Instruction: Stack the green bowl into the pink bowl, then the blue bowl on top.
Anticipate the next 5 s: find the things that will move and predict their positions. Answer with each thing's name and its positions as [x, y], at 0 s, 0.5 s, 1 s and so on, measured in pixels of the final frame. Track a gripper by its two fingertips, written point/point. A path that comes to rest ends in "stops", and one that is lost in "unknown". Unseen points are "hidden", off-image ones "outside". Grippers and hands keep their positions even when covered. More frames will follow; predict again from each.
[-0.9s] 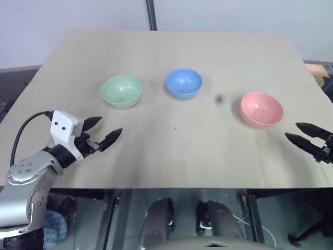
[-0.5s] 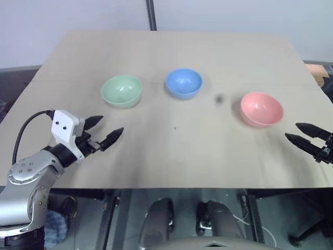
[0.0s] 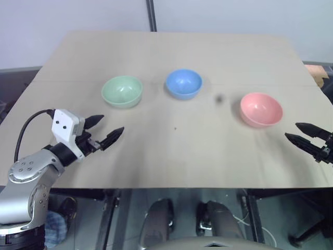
pink bowl: [261, 110] [261, 110] [258, 108] [255, 105] [208, 119] [193, 125] [195, 124] stops
green bowl: [120, 92] [120, 92] [120, 92] [120, 92] [120, 92] [120, 92] [120, 92] [120, 92] [120, 92] [120, 92] [160, 74]
left gripper: [105, 115]/[124, 127] [124, 117]/[137, 134] [130, 120]/[141, 139] [137, 123]/[145, 145] [138, 125]/[146, 148] [139, 126]/[147, 148] [136, 123]/[145, 144] [126, 104]/[137, 123] [124, 101]/[135, 118] [126, 100]/[134, 110] [160, 86]/[166, 95]
right gripper: [295, 123]/[285, 133] [273, 113]/[263, 125] [261, 113]/[254, 122] [250, 114]/[244, 120] [207, 133]/[202, 138] [197, 137]/[191, 147] [214, 111]/[206, 126] [265, 98]/[254, 112] [277, 96]/[265, 110] [280, 99]/[268, 113] [280, 99]/[268, 115]

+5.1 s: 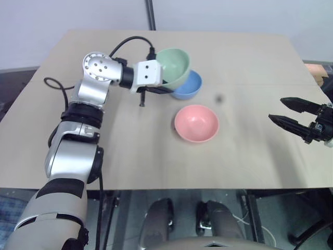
green bowl: [170, 70] [196, 107] [197, 112] [197, 118] [198, 121] stops
blue bowl: [184, 84] [184, 84] [184, 84] [184, 84] [183, 82] [180, 70] [188, 76] [199, 94] [201, 110] [199, 116] [199, 116]
left gripper: [169, 83]/[174, 92] [188, 122]/[186, 130] [184, 106]/[182, 117] [179, 90]/[178, 104] [177, 81]/[176, 94] [176, 84]/[176, 90] [179, 92]/[179, 96] [182, 106]/[181, 110] [181, 99]/[177, 108] [156, 89]/[156, 102] [126, 100]/[131, 112]
right gripper: [280, 99]/[268, 116] [280, 100]/[268, 117] [279, 100]/[267, 116] [279, 99]/[267, 116] [284, 99]/[271, 116] [290, 100]/[276, 117] [291, 101]/[277, 118] [291, 101]/[277, 119] [291, 103]/[278, 120] [294, 106]/[282, 122] [299, 107]/[288, 123]

